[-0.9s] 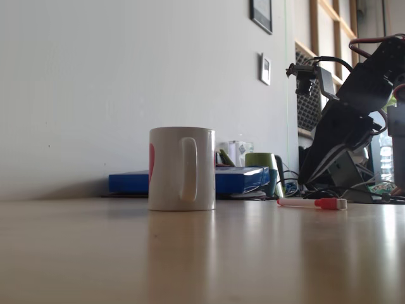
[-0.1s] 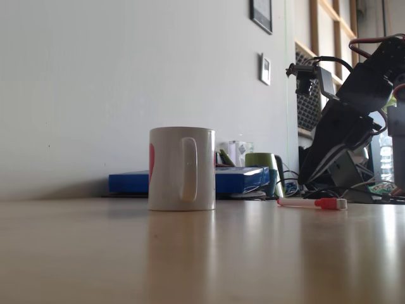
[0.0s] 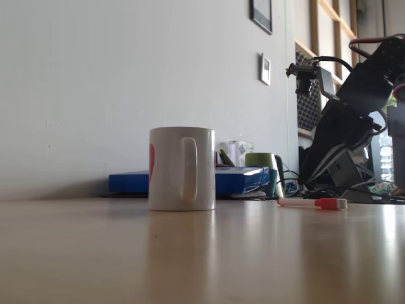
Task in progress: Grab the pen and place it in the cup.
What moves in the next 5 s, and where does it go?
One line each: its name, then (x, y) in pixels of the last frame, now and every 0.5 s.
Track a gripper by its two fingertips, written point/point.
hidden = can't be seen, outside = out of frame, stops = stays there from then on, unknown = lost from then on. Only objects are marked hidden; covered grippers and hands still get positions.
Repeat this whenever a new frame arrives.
red and white marker pen: (313, 203) (313, 203) (313, 203) (313, 203) (313, 203) (313, 203) (313, 203) (313, 203) (304, 203) (302, 196) (280, 118)
gripper: (299, 181)/(299, 181) (299, 181)/(299, 181) (302, 151)/(302, 151) (294, 155)/(300, 155) (301, 175)/(318, 175) (294, 183)/(310, 183) (293, 208)/(310, 207) (297, 211)/(314, 210) (297, 209)/(299, 209) (294, 203)/(297, 203) (269, 122)/(271, 122)

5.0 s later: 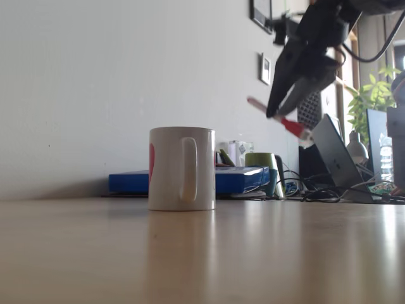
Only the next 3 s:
red and white marker pen: (280, 118) (242, 93) (204, 68) (185, 95) (180, 105) (186, 140) (190, 165)
gripper: (269, 122)/(271, 122) (232, 50)/(233, 51) (194, 58)/(196, 59) (175, 96)/(177, 96) (173, 107)/(174, 108) (173, 108)/(181, 109) (176, 116)/(184, 117)

